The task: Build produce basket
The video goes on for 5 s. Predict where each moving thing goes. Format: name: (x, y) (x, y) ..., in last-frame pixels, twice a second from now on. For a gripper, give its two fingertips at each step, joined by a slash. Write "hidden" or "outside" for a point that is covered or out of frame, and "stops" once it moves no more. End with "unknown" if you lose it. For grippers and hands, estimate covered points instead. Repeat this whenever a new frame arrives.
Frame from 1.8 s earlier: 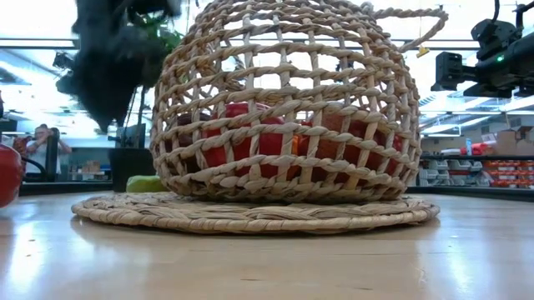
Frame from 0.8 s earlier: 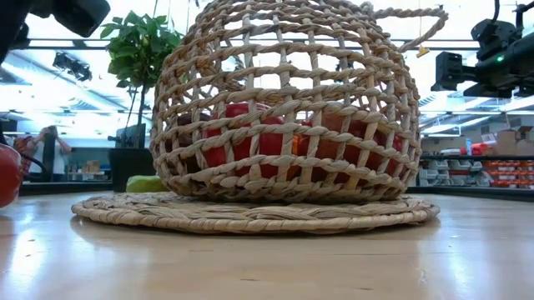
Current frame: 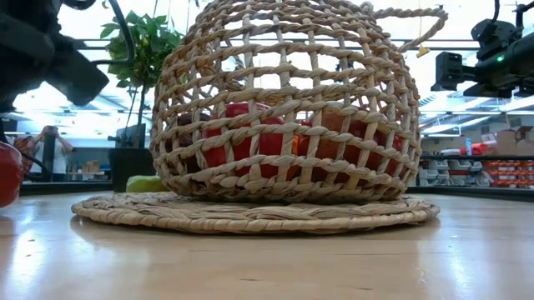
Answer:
red round fruit: (2, 174) (2, 175) (29, 128) (69, 45) hidden hidden hidden hidden hidden (290, 51) (287, 80)
robot's left gripper: outside outside outside/(14, 150) (68, 80)/(105, 56) outside outside outside outside (291, 13)/(301, 26) (304, 73)/(301, 93) (282, 112)/(289, 118)

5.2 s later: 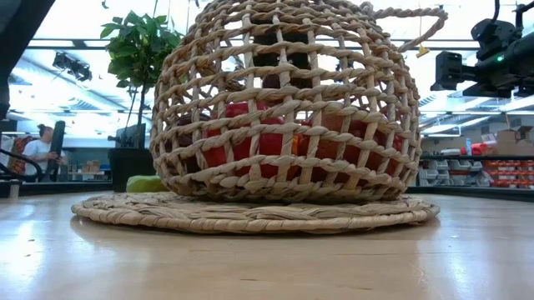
red round fruit: (285, 87) (289, 64) (288, 61) (286, 57) (284, 54) (283, 42) (285, 40) (288, 39) (296, 123) (303, 145) (303, 145)
robot's left gripper: (285, 103)/(305, 96) (286, 87)/(315, 67) (290, 86)/(315, 59) (285, 85)/(307, 54) (288, 82)/(304, 50) (288, 65)/(298, 37) (293, 62)/(304, 36) (296, 60)/(308, 33) (297, 29)/outside outside outside
robot's right gripper: (432, 88)/(463, 93) (432, 88)/(463, 93) (432, 88)/(463, 93) (432, 88)/(463, 93) (430, 84)/(459, 93) outside/(395, 34) outside/(335, 24) outside/(302, 35) (301, 36)/(309, 66) outside/(327, 31) outside/(354, 15)

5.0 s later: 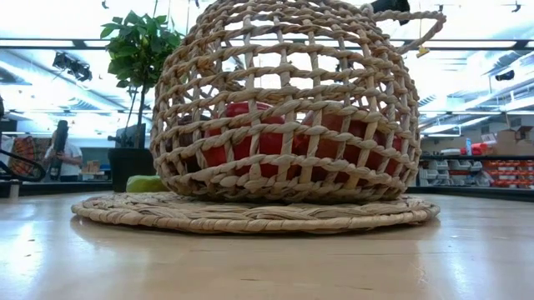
long green vegetable: (154, 186) (154, 186) (154, 186) (154, 186) (154, 186) (150, 185) (151, 144) (173, 40) hidden hidden hidden
robot's left gripper: outside (125, 98)/(144, 89) (134, 142)/(158, 136) (141, 162)/(158, 164) (144, 181)/(161, 183) (140, 192)/(150, 193) (136, 157)/(147, 157) (173, 54)/(182, 46) outside outside outside

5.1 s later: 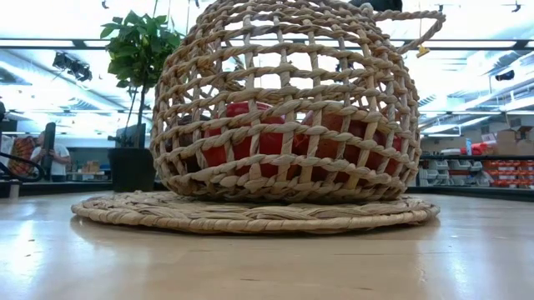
long green vegetable: hidden hidden hidden hidden hidden hidden (317, 33) (318, 68) (315, 110) (314, 121) (314, 122)
robot's left gripper: outside outside outside outside outside outside (323, 31)/(325, 39) (308, 86)/(302, 92) (284, 102)/(283, 101) (283, 71)/(297, 53) (249, 71)/(263, 63)
robot's right gripper: outside/(347, 6) outside/(347, 4) outside/(344, 8) outside/(342, 9) outside outside outside outside outside stops

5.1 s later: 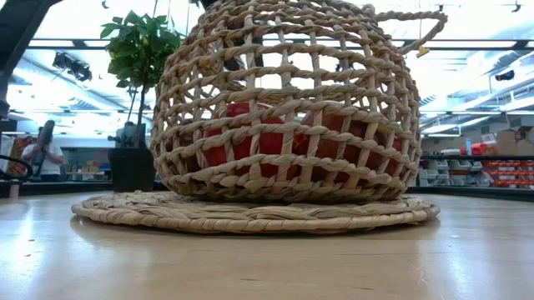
robot's left gripper: (248, 83)/(263, 76) (237, 143)/(250, 138) (215, 151)/(229, 151) (207, 156)/(232, 155) (205, 169)/(230, 169) (193, 175)/(219, 176) (185, 166)/(209, 170) (183, 174)/(206, 179) (186, 175)/(204, 179) (192, 171)/(208, 173) (226, 125)/(240, 118)

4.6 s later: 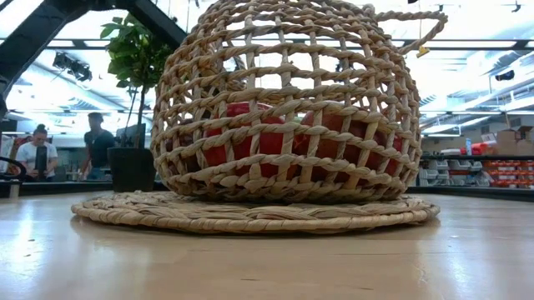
small orange-red fruit: hidden hidden (262, 22) hidden hidden hidden hidden hidden hidden hidden (305, 37)
robot's left gripper: (198, 164)/(213, 165) (233, 111)/(247, 102) (263, 15)/outside outside outside outside outside outside outside outside (294, 18)/outside

